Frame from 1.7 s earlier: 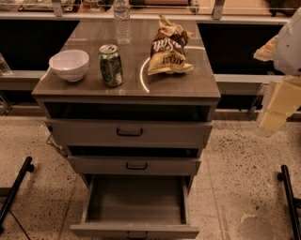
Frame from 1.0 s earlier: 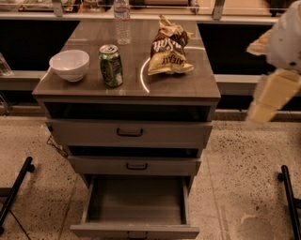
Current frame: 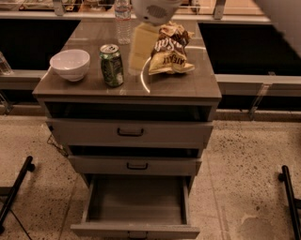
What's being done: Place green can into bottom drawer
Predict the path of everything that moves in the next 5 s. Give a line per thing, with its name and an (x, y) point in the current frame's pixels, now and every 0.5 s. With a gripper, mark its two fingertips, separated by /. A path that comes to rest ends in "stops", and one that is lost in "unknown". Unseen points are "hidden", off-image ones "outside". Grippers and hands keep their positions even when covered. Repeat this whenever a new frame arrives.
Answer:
robot gripper: (134, 72)/(134, 23) (116, 72)/(120, 27) (98, 72)/(107, 32) (85, 72)/(97, 37) (81, 74)/(96, 41) (77, 75)/(95, 45) (80, 72)/(97, 45) (86, 68)/(101, 43) (91, 70)/(104, 45) (93, 71)/(106, 47) (95, 66)/(104, 49)

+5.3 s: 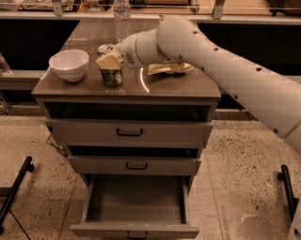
green soda can: (110, 65) (115, 54) (129, 46) (139, 44) (146, 43) (156, 61) (165, 88) (174, 99) (173, 136) (177, 154) (176, 163)
robot gripper: (98, 62)/(103, 51) (103, 51)/(108, 40) (118, 43)/(123, 30) (130, 40)/(135, 26) (137, 39)/(142, 24) (147, 57)/(153, 40) (157, 86)/(162, 65) (166, 98)/(172, 77) (166, 138)/(170, 117) (170, 157)/(174, 135) (169, 166)/(174, 146)

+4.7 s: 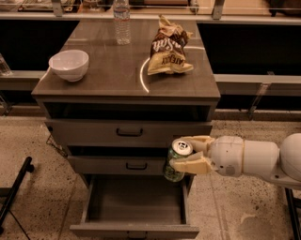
green soda can: (178, 160) (175, 165) (171, 174) (167, 184) (165, 187) (161, 193) (158, 197) (153, 198) (150, 196) (149, 190) (150, 181)
robot gripper: (171, 163)/(175, 142) (168, 168)/(173, 148) (164, 179)/(172, 158) (161, 189)/(170, 169) (159, 193)/(167, 172) (154, 199)/(162, 180) (150, 204)/(158, 185) (147, 206)/(153, 187) (143, 204)/(150, 186) (141, 197)/(148, 180) (143, 187)/(150, 171)

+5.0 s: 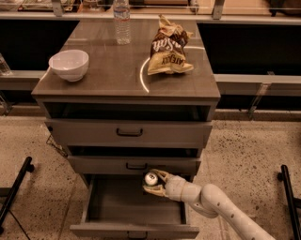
green soda can: (150, 181) (150, 184) (150, 188) (152, 191) (154, 194) (156, 195) (158, 195) (159, 195) stops
robot gripper: (143, 187)/(150, 171) (143, 191)/(150, 175) (143, 195)/(150, 179) (146, 198)/(152, 182) (148, 201)/(153, 185) (151, 203)/(156, 187) (154, 203)/(158, 187) (156, 203)/(160, 187) (155, 202)/(160, 186) (155, 204)/(161, 183) (157, 214)/(166, 178)

